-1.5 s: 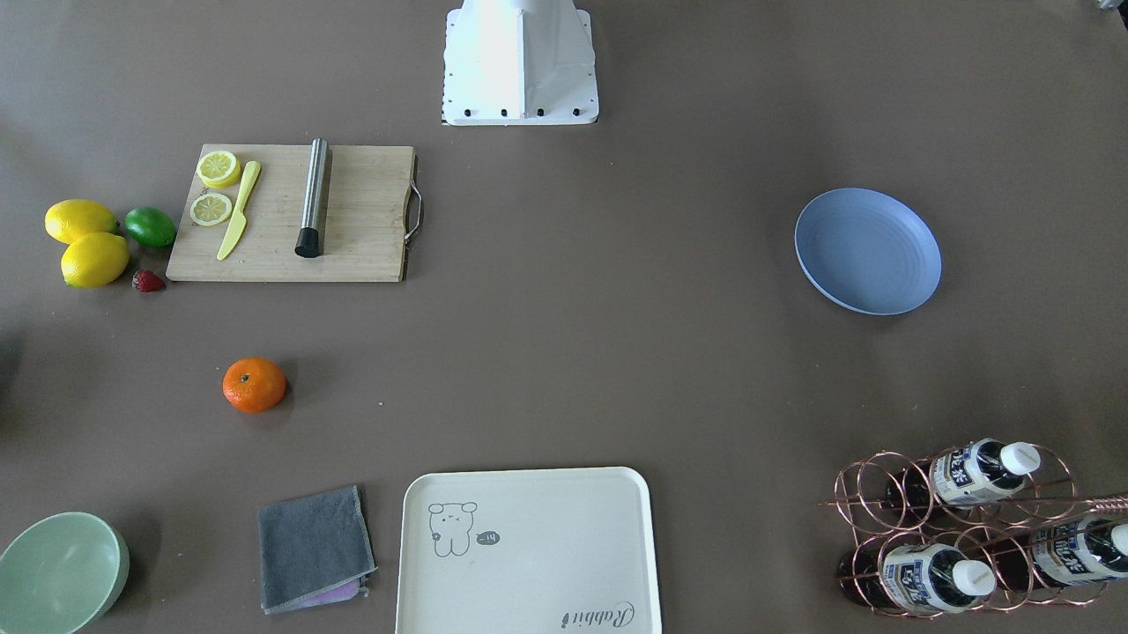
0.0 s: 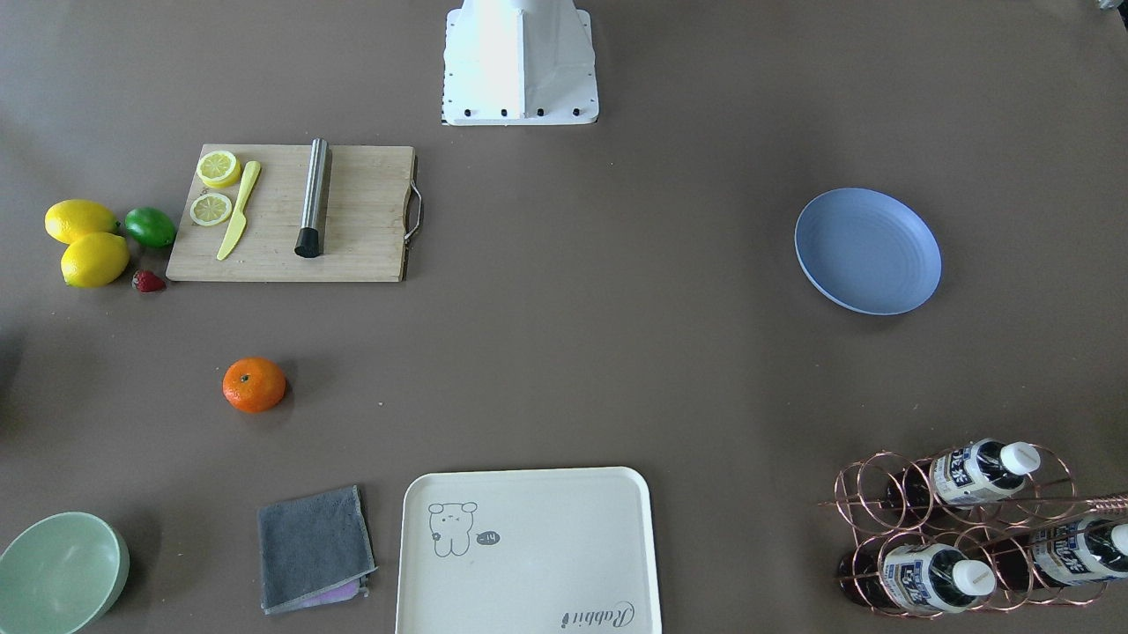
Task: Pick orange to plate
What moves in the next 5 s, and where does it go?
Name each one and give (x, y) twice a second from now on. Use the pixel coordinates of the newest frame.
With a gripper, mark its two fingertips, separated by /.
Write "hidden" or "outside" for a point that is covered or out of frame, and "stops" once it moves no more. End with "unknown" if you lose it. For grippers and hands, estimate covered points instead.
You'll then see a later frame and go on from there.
blue plate: (867, 252) (867, 252) (867, 252) (867, 252) (867, 252) (867, 252) (866, 252) (866, 252) (831, 256) (778, 263) (632, 287)
robot's left gripper: outside outside outside (1070, 273)/(1015, 257) (987, 273)/(941, 257) (945, 272)/(908, 259) (937, 264)/(915, 256) (934, 259)/(921, 255) (918, 246)/(917, 245) (866, 263)/(865, 262) (705, 304)/(703, 303)
robot's right gripper: outside outside outside outside outside (9, 295)/outside stops

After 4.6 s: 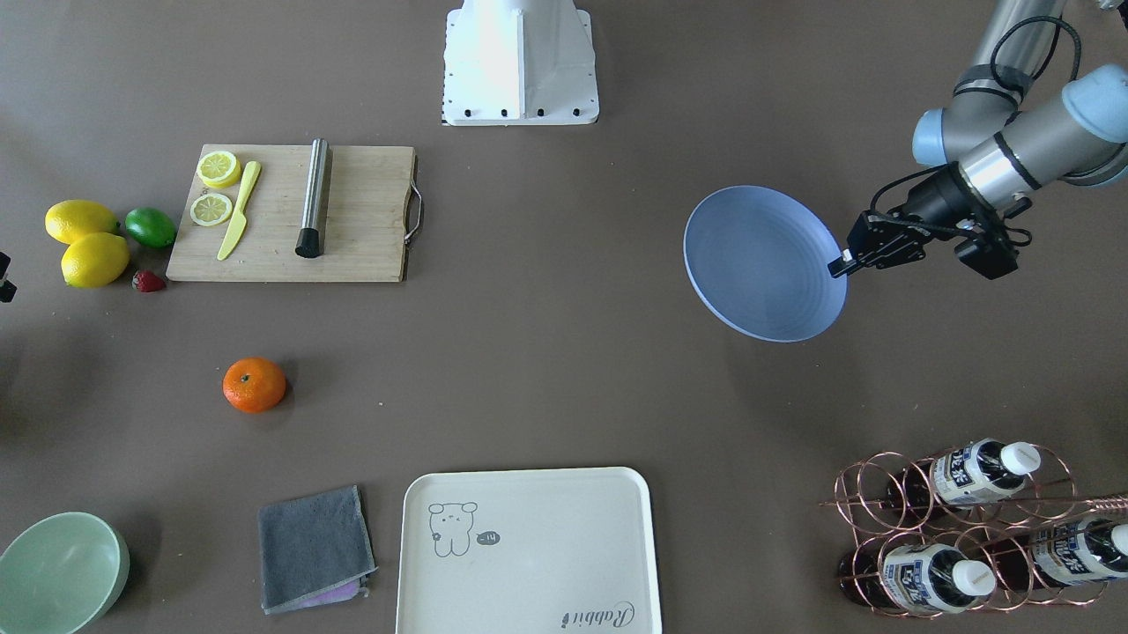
blue plate: (765, 264) (587, 295) (550, 297) (527, 296) (515, 296) stops
orange: (254, 384) (254, 384) (254, 384) (254, 384) (254, 384) (254, 384) (254, 384) (253, 384) (253, 384) (257, 385) (303, 369)
robot's left gripper: (831, 275)/(830, 274) (663, 302)/(661, 301) (592, 291)/(589, 290) (611, 295)/(581, 289) (801, 309)/(746, 296) (1073, 290)/(1010, 269) outside/(1121, 236) outside/(1125, 228) stops
robot's right gripper: (10, 296)/outside (9, 295)/outside (11, 295)/outside (29, 301)/outside (143, 328)/(69, 335) (226, 344)/(152, 347) (267, 368)/(195, 369) (275, 380)/(206, 382) (281, 380)/(214, 382) (285, 381)/(222, 383) (317, 380)/(263, 381)

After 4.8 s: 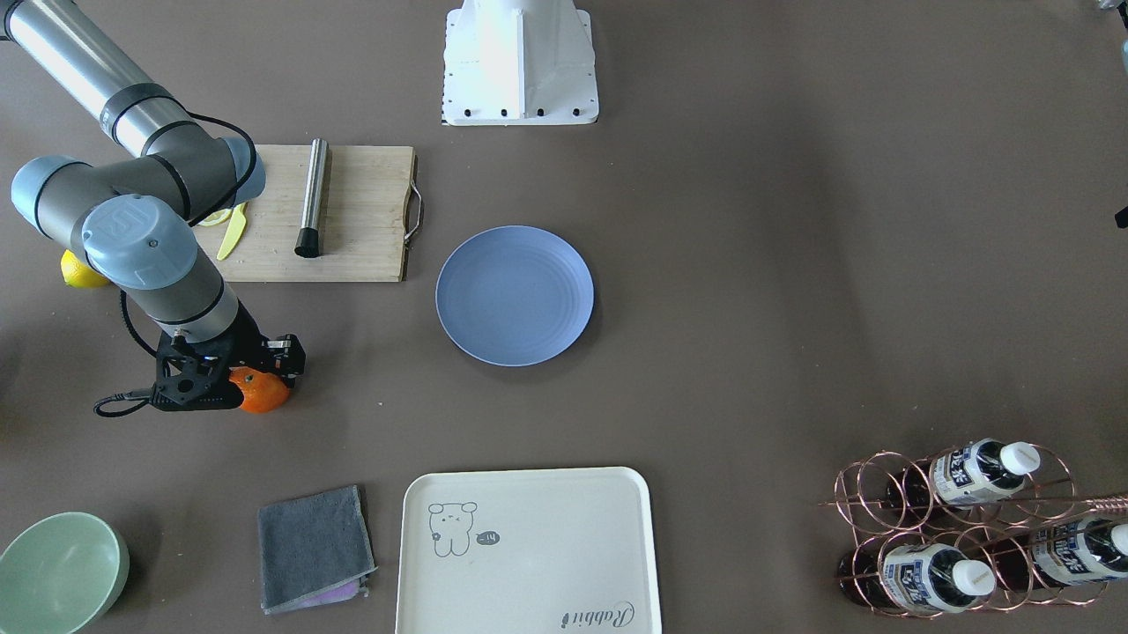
orange: (259, 386) (351, 350) (442, 314) (491, 297) (505, 295) (519, 293) stops
robot's left gripper: outside/(1123, 224) outside/(1122, 223) outside/(1122, 223) outside/(1122, 223) outside/(1122, 223) outside/(1122, 223) outside/(1123, 228) outside/(1126, 226) outside outside outside
robot's right gripper: (290, 382)/(236, 384) (382, 369)/(329, 364) (495, 315)/(445, 305) (523, 291)/(476, 281) (539, 290)/(492, 280) (555, 293)/(494, 281) (446, 324)/(378, 312) (168, 332)/(80, 332) outside outside outside

